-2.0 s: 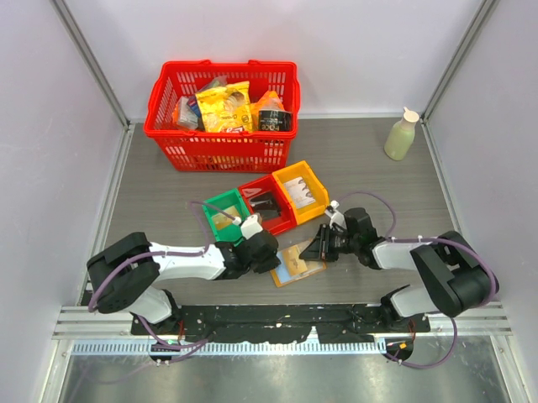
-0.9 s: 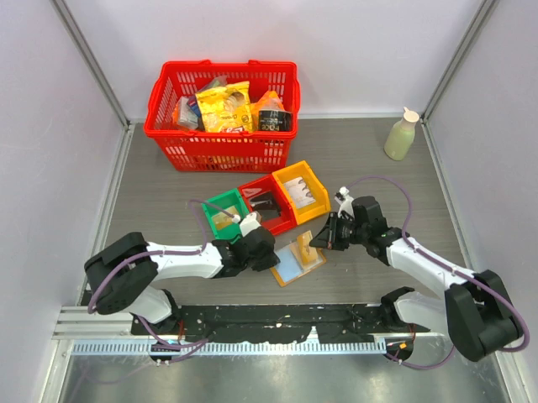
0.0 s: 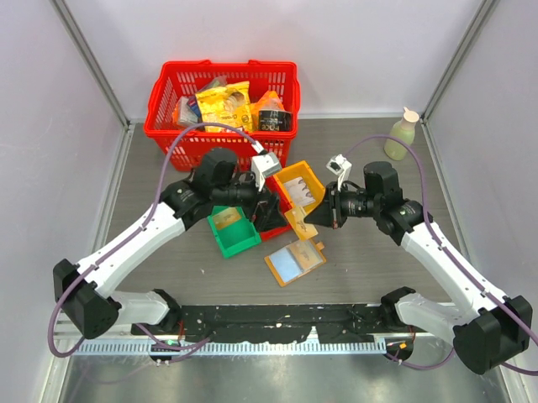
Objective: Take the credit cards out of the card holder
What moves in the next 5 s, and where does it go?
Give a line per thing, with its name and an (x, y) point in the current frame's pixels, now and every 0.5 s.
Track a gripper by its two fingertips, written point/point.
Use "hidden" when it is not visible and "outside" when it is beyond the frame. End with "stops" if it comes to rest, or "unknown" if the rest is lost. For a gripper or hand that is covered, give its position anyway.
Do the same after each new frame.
gold credit card: (301, 222) (298, 226) (291, 227) (229, 213) (227, 217) stops
robot's left gripper: (275, 199)/(288, 223) (289, 210)/(290, 234) (285, 228)/(285, 228) (232, 213)/(232, 213) (228, 215)/(228, 215) (235, 216)/(238, 214) (214, 212)/(235, 201) (249, 229)/(266, 225) (277, 256)/(282, 256) (274, 256)/(276, 256) (278, 247)/(289, 245)
robot's right gripper: (306, 219)/(306, 219) (300, 222)/(300, 222) (298, 224)/(301, 216) (301, 222)/(316, 211) (304, 219)/(320, 209) (304, 219)/(321, 210) (307, 226)/(325, 219) (300, 246)/(316, 240) (302, 251)/(318, 245) (306, 256)/(314, 253) (309, 255)/(311, 255)

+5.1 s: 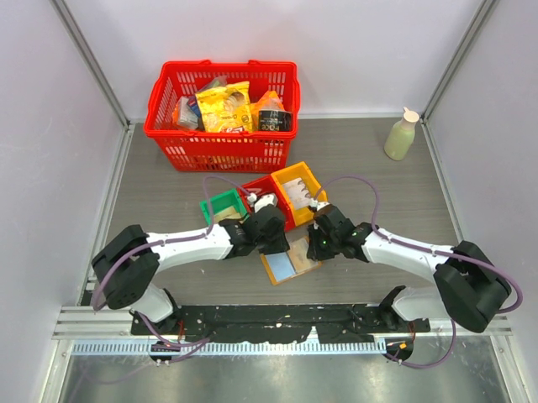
gold credit card: (303, 254) (303, 255) (302, 255) (302, 255) (300, 255) (297, 255) (293, 252) hidden hidden (282, 266) (283, 265)
robot's left gripper: (283, 247)/(288, 246) (283, 256)/(285, 255) (284, 256)/(285, 256) (286, 257)/(287, 257) (286, 257)/(287, 257) (284, 257)/(284, 257) (280, 254)/(281, 254) (273, 254)/(274, 253) (271, 254)/(272, 254) (265, 253)/(267, 252) (273, 262)/(273, 262)
robot's right gripper: (308, 256)/(310, 256) (304, 258)/(308, 258) (302, 256)/(311, 254) (301, 258)/(310, 256) (299, 252)/(307, 250) (299, 252)/(304, 251) (294, 252)/(299, 250) (290, 252)/(290, 252) (281, 259)/(285, 258) (279, 264)/(291, 259) (284, 264)/(293, 261)

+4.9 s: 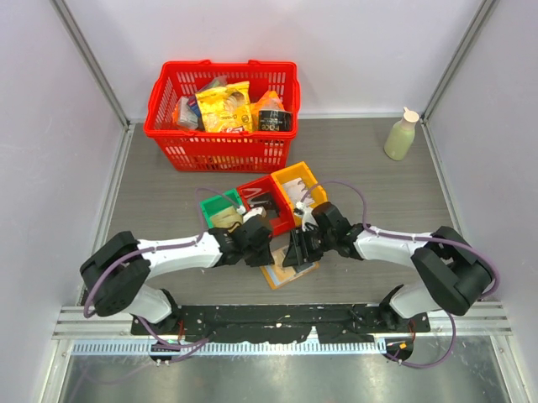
robot's right gripper: (284, 264)/(293, 262) (285, 264)/(290, 263) (293, 262)/(294, 263) (292, 262)/(295, 263) (288, 265)/(289, 265) (283, 264)/(285, 264) (293, 258)/(293, 258) stops

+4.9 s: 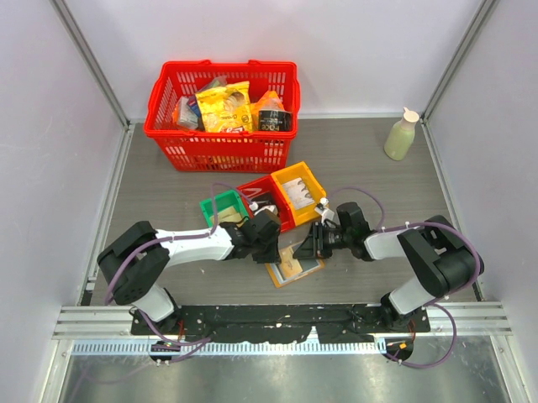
gold credit card: (289, 263) (289, 263) (292, 261) (295, 260) (299, 259) (305, 253) (311, 238) (304, 240) (299, 242) (289, 240) (252, 227)
robot's left gripper: (280, 261)/(280, 261) (280, 261)/(280, 261) (280, 261)/(280, 261) (280, 261)/(280, 261) (281, 261)/(281, 261) (281, 260)/(281, 260) (271, 233)/(291, 239) (280, 208)/(294, 233) (287, 231)/(289, 249) (288, 240)/(288, 240) (243, 217)/(243, 217)
robot's right gripper: (294, 256)/(296, 257) (293, 258)/(294, 258) (297, 256)/(297, 256) (298, 255)/(300, 256) (296, 255)/(296, 255) (308, 247)/(308, 247) (314, 231)/(314, 231) (302, 237)/(302, 236) (295, 238)/(295, 238) (294, 239)/(294, 239) (290, 233)/(303, 220)

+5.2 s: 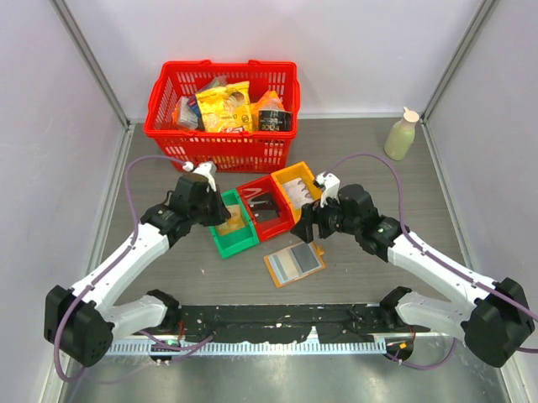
orange card holder: (294, 264) (294, 264) (294, 264) (294, 263) (293, 261) (293, 259) (293, 259) (293, 259) (299, 260) (304, 257) (304, 257)
gold card with dark stripe: (285, 266) hidden hidden hidden (283, 263) (284, 262) (284, 262) (284, 263) (290, 262) (293, 258) (293, 258)
robot's left gripper: (230, 214)/(230, 214) (231, 215)/(235, 214) (214, 210)/(238, 200) (217, 212)/(241, 206) (242, 238)/(265, 236) (257, 246)/(278, 243) (273, 244)/(294, 242) (284, 246)/(295, 245) (294, 248)/(294, 248) (312, 240)/(322, 237) (304, 222)/(317, 218)
robot's right gripper: (292, 230)/(309, 220) (295, 235)/(314, 225) (286, 256)/(303, 243) (284, 277)/(298, 263) (287, 265)/(291, 262) (295, 258)/(295, 258) (294, 259)/(294, 259) (294, 259)/(294, 259) (296, 249)/(309, 244) (316, 235)/(333, 231) (311, 243)/(326, 239)

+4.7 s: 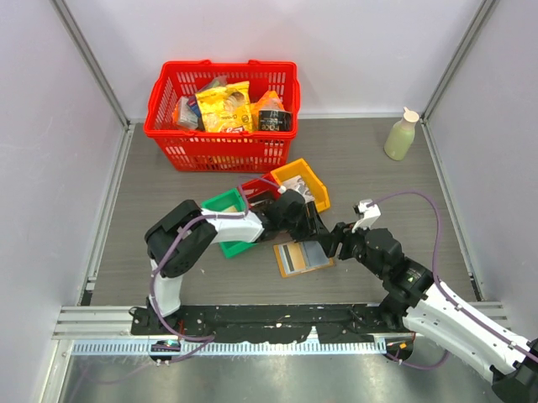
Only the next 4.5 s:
robot's left gripper: (317, 237)/(329, 233) (290, 207)/(300, 205) (287, 248)/(291, 248) (287, 258)/(288, 258) (286, 260)/(286, 260) (284, 260)/(286, 260) (273, 260)/(274, 260) stops
robot's right gripper: (318, 237)/(333, 234) (303, 251)/(313, 248) (299, 250)/(305, 250) (297, 254)/(302, 255) (294, 254)/(298, 254) (289, 257)/(293, 258) (290, 258)/(294, 259) (286, 258)/(290, 259) (285, 257)/(287, 258) (293, 255)/(295, 256)

